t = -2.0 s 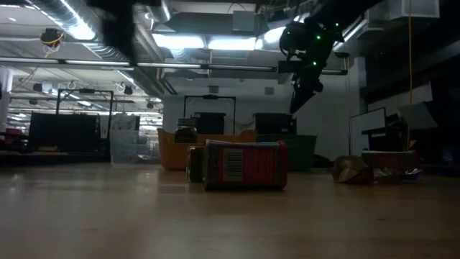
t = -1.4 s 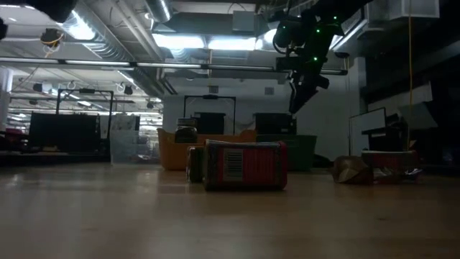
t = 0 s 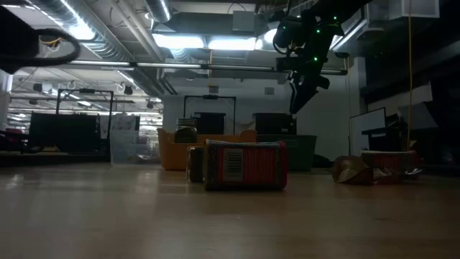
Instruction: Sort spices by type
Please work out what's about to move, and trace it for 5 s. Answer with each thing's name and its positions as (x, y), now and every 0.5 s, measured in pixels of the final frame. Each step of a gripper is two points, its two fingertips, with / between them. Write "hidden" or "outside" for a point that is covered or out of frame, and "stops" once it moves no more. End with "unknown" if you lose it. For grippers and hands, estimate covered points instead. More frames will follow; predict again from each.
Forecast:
small brown spice packet: hidden (98, 119) (212, 90) (255, 102) (274, 125) hidden hidden hidden hidden hidden hidden
robot's left gripper: outside (56, 120)/(42, 103) (221, 86)/(220, 75) (269, 86)/(274, 83) (271, 124)/(277, 122) (265, 139)/(272, 137) (258, 144)/(265, 142) (264, 141)/(272, 140) (270, 131)/(278, 129) (249, 117)/(251, 112) (226, 136)/(221, 129)
robot's right gripper: (295, 115)/(294, 114) (295, 115)/(294, 113) (307, 116)/(305, 113) (309, 116)/(308, 114) (306, 114)/(305, 113) (305, 114)/(305, 113) (304, 114)/(303, 113) (304, 114)/(303, 113) (307, 116)/(307, 115) stops

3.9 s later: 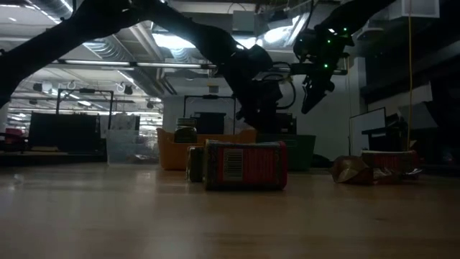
glass spice jar: (221, 164) (221, 164) (221, 164) (221, 164) (224, 164) (226, 164) (228, 160) (230, 158) hidden hidden (231, 164)
robot's left gripper: (270, 135)/(278, 134) (260, 117)/(263, 113) (225, 129)/(222, 122) (222, 153)/(221, 148) (223, 154)/(225, 150) (221, 147)/(228, 143) (223, 153)/(229, 152) (232, 162)/(236, 161) (246, 162)/(249, 162) (249, 152)/(248, 153) (239, 144)/(238, 144)

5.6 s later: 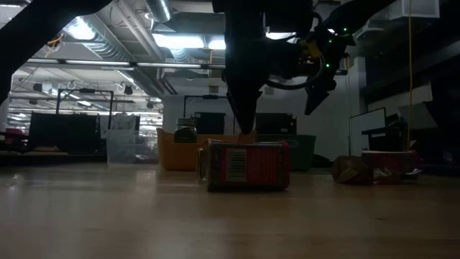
glass spice jar: (231, 164) (235, 158) (238, 152) (241, 146) (232, 126) (223, 106) (212, 97) (199, 60) (209, 66) (233, 102) (240, 125)
robot's left gripper: (245, 133)/(246, 130) (240, 149)/(244, 147) (246, 172)/(250, 173) (254, 151)/(259, 149) (258, 96)/(265, 94) (230, 101)/(235, 103) (220, 100)/(224, 102) (205, 56)/(212, 55) (196, 59)/(202, 62) (236, 108)/(242, 107) (247, 127)/(255, 127)
robot's right gripper: (309, 116)/(309, 116) (313, 86)/(312, 86) (321, 45)/(318, 47) (328, 72)/(325, 75) (333, 90)/(330, 92) stops

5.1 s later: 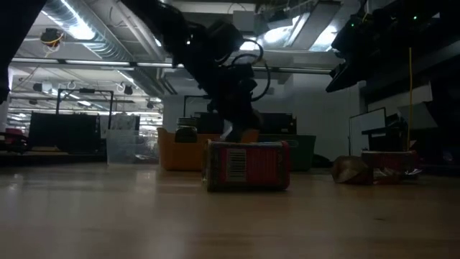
glass spice jar: (240, 129) (239, 133) (237, 134) (235, 136) (235, 137) (235, 138) (234, 140) stops
robot's left gripper: (250, 128)/(257, 127) (249, 131)/(257, 131) (245, 127)/(251, 127) (240, 130)/(246, 130) (239, 133)/(246, 132) (239, 132)/(245, 133) (242, 129)/(249, 130) (238, 132)/(249, 134) (241, 101)/(252, 100) (250, 82)/(256, 67) (227, 100)/(217, 86)

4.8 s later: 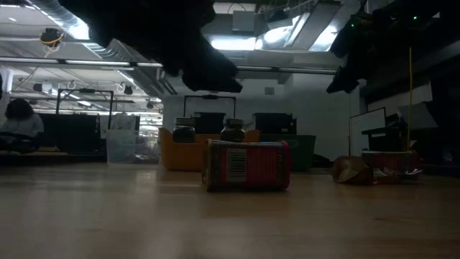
red spice tin: (247, 166) (247, 166) (247, 166) (247, 166) (247, 166) (243, 166) (242, 166) (234, 161) (219, 151) (213, 147) (213, 147)
robot's left gripper: (241, 88)/(237, 73) (214, 113)/(210, 94) (222, 103)/(224, 82) (214, 120)/(215, 105) (211, 146)/(215, 140) (201, 153)/(203, 148) (200, 155)/(203, 149) (193, 158)/(193, 153) (185, 168)/(185, 169) (169, 172)/(159, 171) (152, 162)/(149, 151)
robot's right gripper: (332, 89)/(330, 92) (332, 89)/(331, 93) (330, 74)/(326, 79) (331, 52)/(323, 57) (299, 118)/(292, 118) (286, 125)/(278, 125) (284, 143)/(277, 142) (261, 151)/(256, 151) (235, 101)/(230, 105) (235, 98)/(230, 101) (258, 119)/(253, 120)

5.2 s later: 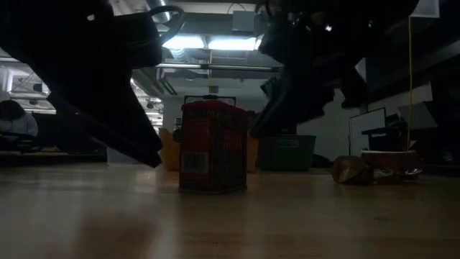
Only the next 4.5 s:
red spice tin: (213, 147) (213, 147) (213, 147) (219, 148) (220, 148) (223, 149) (232, 140) (242, 129) (258, 70) (227, 82)
robot's left gripper: (158, 160)/(157, 147) (186, 166)/(194, 153) (202, 153)/(217, 143) (209, 152)/(225, 146) (199, 164)/(213, 166) (206, 163)/(218, 168) (221, 157)/(232, 162) (239, 150)/(247, 149) (264, 81)/(274, 76) (227, 84)/(236, 83)
robot's right gripper: (254, 136)/(250, 135) (249, 149)/(244, 148) (256, 154)/(249, 154) (256, 154)/(249, 153) (263, 161)/(255, 160) (262, 160)/(255, 159) (264, 162)/(256, 161) (288, 133)/(280, 133) (309, 47)/(303, 50) (317, 21)/(312, 25)

